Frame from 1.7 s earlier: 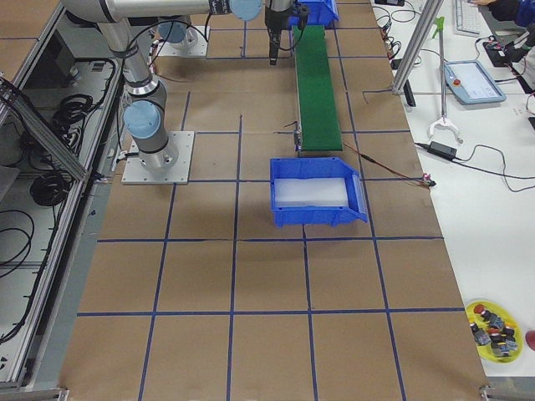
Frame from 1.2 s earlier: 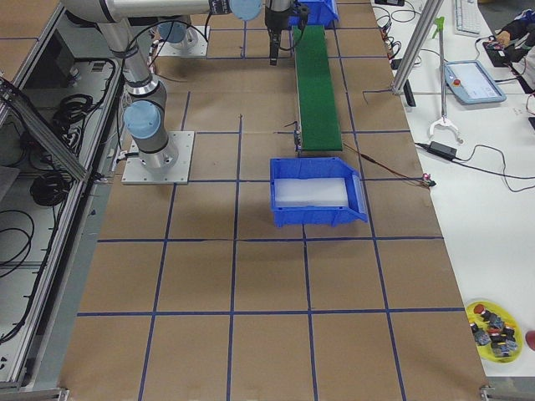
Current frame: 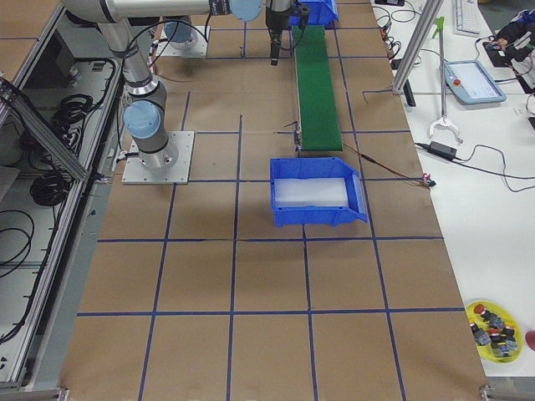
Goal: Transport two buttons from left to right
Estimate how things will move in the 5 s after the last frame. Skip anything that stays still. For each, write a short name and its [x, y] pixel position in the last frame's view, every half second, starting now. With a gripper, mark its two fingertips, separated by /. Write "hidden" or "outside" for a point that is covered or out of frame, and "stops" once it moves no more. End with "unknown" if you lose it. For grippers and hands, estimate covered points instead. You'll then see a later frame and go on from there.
robot's left gripper: outside outside outside outside outside/[292, 2] [291, 4]/[291, 12] [291, 8]/[291, 16] [291, 10]/[291, 16] [295, 4]/[295, 8] outside outside

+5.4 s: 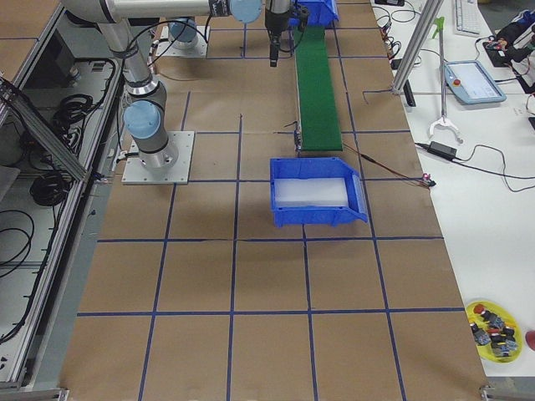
yellow-capped push button: hidden hidden [310, 30] [311, 34] [311, 38] [311, 41] [312, 44] [312, 47] [312, 50] [313, 53] [313, 56]
robot's left gripper: outside/[303, 1] [305, 17]/[306, 21] [309, 32]/[311, 36] [309, 30]/[312, 37] [309, 18]/[314, 27] outside/[305, 8] outside outside outside outside outside

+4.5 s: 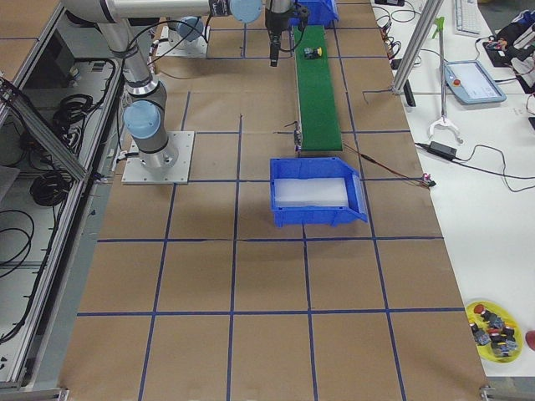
yellow-capped push button: [313, 53] [313, 56] [313, 60] [314, 63] [314, 66] [315, 69] [316, 73] [316, 77] [317, 80] [317, 84] [318, 88]
robot's left gripper: outside outside [309, 1]/[310, 10] [307, 7]/[308, 16] [308, 11]/[309, 16] [311, 4]/[312, 7] outside outside outside/[306, 1] [305, 15]/[304, 19] [309, 30]/[309, 34]
robot's right gripper: [276, 50]/[274, 66] [275, 50]/[273, 66] [275, 50]/[273, 66] [275, 51]/[273, 67] [275, 50]/[273, 66] [276, 50]/[274, 66] [279, 50]/[277, 66] [292, 54]/[290, 70] [307, 58]/[306, 74] [318, 69]/[317, 86] [320, 74]/[318, 91]

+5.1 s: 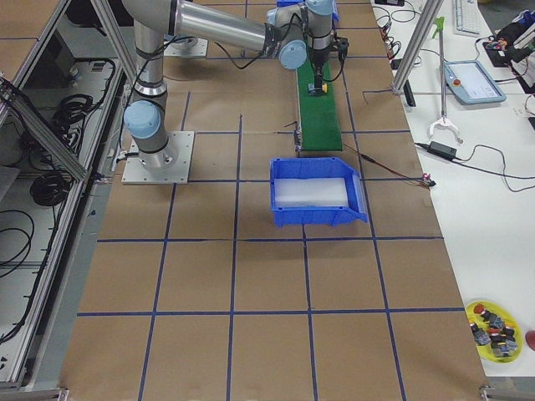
yellow-capped push button: [318, 89] [318, 93] [319, 97] [320, 101] [320, 105] [321, 106] [321, 107] [319, 124] [316, 152] [311, 174] [301, 185]
robot's left gripper: [309, 31]/[309, 36] [311, 32]/[310, 38] [311, 20]/[310, 30] outside/[301, 8] outside stops
robot's right gripper: [320, 75]/[318, 91] [320, 77]/[319, 93] [319, 82]/[317, 99] [321, 92]/[319, 107] [324, 97]/[323, 113] [323, 106]/[322, 117] [321, 111]/[321, 117] [326, 114]/[326, 121] [323, 151]/[324, 159] [312, 177]/[313, 185] [303, 186]/[303, 194]

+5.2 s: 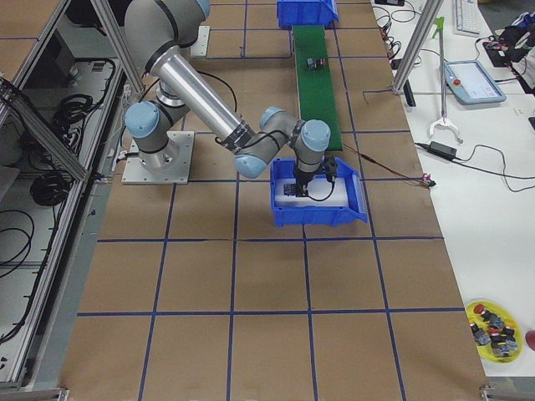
red-capped push button: [315, 63] [316, 67] [316, 70] [317, 74] [317, 77] [318, 81] [319, 84] [319, 87] [320, 91] [320, 95] [320, 99]
robot's right gripper: [298, 189]/[299, 196] [294, 190]/[294, 198] [295, 186]/[295, 203] [307, 179]/[308, 199] [323, 148]/[325, 169] [325, 102]/[325, 122] [319, 67]/[317, 84] [315, 63]/[314, 80] [314, 66]/[312, 82] [312, 69]/[310, 87] [321, 83]/[319, 101]

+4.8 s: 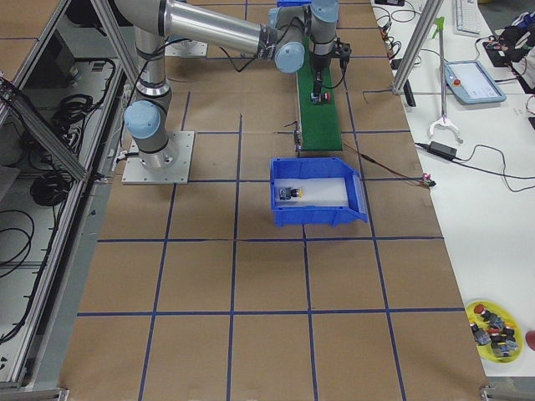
red-capped push button: [320, 98] [321, 101] [321, 105] [322, 108] [324, 113] [332, 121] [340, 129] [339, 155] [333, 175] [329, 190] [328, 192]
robot's right gripper: [317, 77]/[316, 95] [322, 89]/[321, 106] [324, 94]/[323, 111] [322, 102]/[321, 118] [318, 110]/[318, 119] [325, 113]/[325, 121] [337, 125]/[337, 134] [335, 158]/[337, 168] [330, 179]/[331, 189] [325, 189]/[327, 198] [324, 191]/[326, 200]

